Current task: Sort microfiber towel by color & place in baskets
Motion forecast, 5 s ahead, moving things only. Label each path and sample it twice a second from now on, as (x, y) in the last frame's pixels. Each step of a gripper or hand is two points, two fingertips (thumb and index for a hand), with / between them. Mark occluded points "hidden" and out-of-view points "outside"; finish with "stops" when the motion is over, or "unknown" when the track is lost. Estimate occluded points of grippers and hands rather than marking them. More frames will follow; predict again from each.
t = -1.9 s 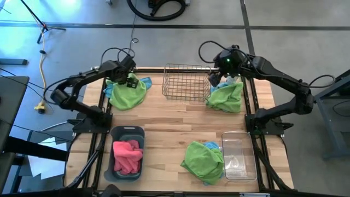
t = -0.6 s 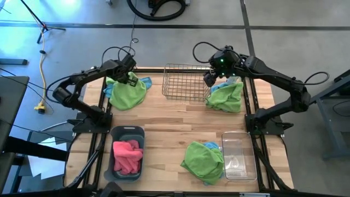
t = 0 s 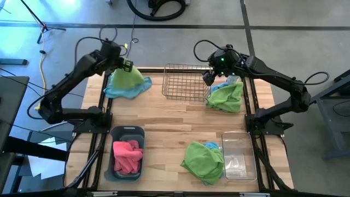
green microfiber towel: (127, 77) (137, 71) (153, 79) (172, 76) (187, 74) (189, 73) (192, 87) (192, 89) stops
robot's left gripper: (122, 61)/(122, 61) (132, 57)/(132, 57) (152, 68)/(152, 68) (175, 68)/(175, 68) (188, 61)/(188, 61) (192, 64)/(192, 64) (192, 75)/(192, 75) (184, 79)/(185, 80) (181, 77)/(186, 82) (175, 76)/(180, 82) (159, 68)/(164, 73)
robot's right gripper: (202, 73)/(208, 66) (204, 69)/(211, 62) (204, 73)/(210, 65) (209, 76)/(214, 67) (216, 73)/(221, 64) (216, 73)/(222, 64) (216, 74)/(222, 65) (216, 74)/(222, 65) (216, 74)/(222, 66) (221, 77)/(229, 70) (221, 79)/(229, 73)

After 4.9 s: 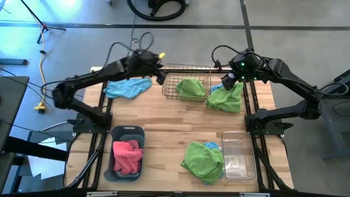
robot's left gripper: (163, 67)/(169, 72) (151, 67)/(155, 73) (146, 64)/(149, 71) (146, 65)/(150, 71) (146, 64)/(150, 71) (146, 64)/(150, 70) stops
robot's right gripper: (221, 79)/(229, 72) (221, 75)/(230, 70) (220, 73)/(229, 70) (228, 80)/(238, 79) (228, 91)/(237, 93) (228, 95)/(237, 98) (231, 97)/(232, 97) (233, 92)/(233, 92) (235, 85)/(235, 85) (231, 105)/(231, 105) (229, 106)/(234, 106)

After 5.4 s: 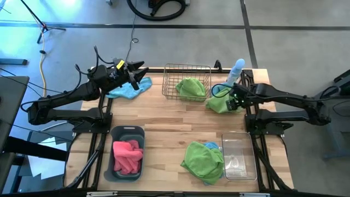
green microfiber towel: (225, 101) (225, 101) (226, 102) (226, 101) (226, 99) (226, 90) (219, 72) (202, 73) (187, 76) (186, 81) (185, 85)
robot's right gripper: (231, 106)/(241, 104) (223, 99)/(232, 98) (223, 100)/(231, 98) (227, 99)/(228, 99) (230, 92)/(230, 92) (229, 76)/(229, 76) (223, 58)/(223, 58) (200, 53)/(200, 53) (190, 64)/(190, 64) (183, 77)/(183, 77) (185, 85)/(185, 85)

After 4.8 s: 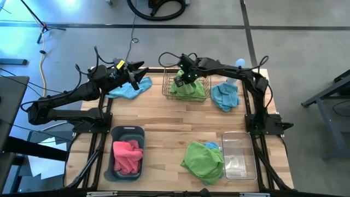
robot's left gripper: (144, 62)/(149, 68) (145, 64)/(149, 70) (145, 64)/(149, 70) (145, 64)/(149, 70) (145, 65)/(149, 70) (148, 68)/(151, 74) (154, 76)/(154, 82) (166, 95)/(167, 102) stops
robot's right gripper: (184, 81)/(184, 81) (185, 87)/(186, 86) (183, 89)/(190, 86) (185, 84)/(191, 80) (188, 96)/(191, 89) (196, 120)/(199, 112) (207, 139)/(209, 131) (213, 159)/(212, 149) (216, 164)/(215, 154) (215, 163)/(214, 154) (214, 157)/(214, 157)

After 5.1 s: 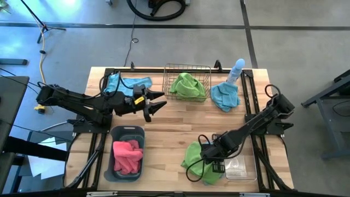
green microfiber towel: (203, 162) (194, 155) (195, 149) (191, 118) (180, 75) (185, 78) (187, 83) (187, 86) stops
robot's left gripper: (165, 94)/(167, 102) (157, 85)/(159, 93) (153, 82)/(155, 90) (148, 79)/(149, 87) (147, 79)/(149, 88) (147, 79)/(149, 88) (148, 80)/(149, 88) stops
robot's right gripper: (214, 158)/(214, 158) (201, 152)/(201, 152) (198, 141)/(198, 141) (189, 107)/(189, 107) (184, 63)/(184, 63) (187, 65)/(187, 65) (183, 72)/(183, 72) (183, 81)/(183, 81) (182, 88)/(182, 88) (181, 89)/(186, 88) (179, 89)/(186, 87)

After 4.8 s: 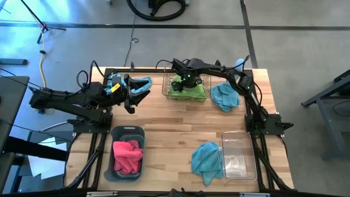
human hand: outside outside outside outside outside (129, 19)/(126, 23) (184, 15)/(181, 19) (254, 9)/(249, 13) (295, 6)/(290, 10) outside outside
robot's left gripper: (149, 82)/(150, 91) (147, 82)/(148, 91) (142, 82)/(143, 91) (142, 82)/(143, 90) (150, 82)/(151, 90) (153, 81)/(155, 88) (152, 80)/(154, 87) (143, 76)/(145, 84) stops
robot's right gripper: (180, 91)/(187, 89) (178, 84)/(185, 81) (183, 84)/(189, 79) (190, 84)/(195, 78) (204, 85)/(209, 77) (224, 105)/(227, 99) (215, 111)/(217, 103) (224, 110)/(229, 104) (221, 100)/(229, 99) (223, 104)/(230, 103) (228, 108)/(228, 108)

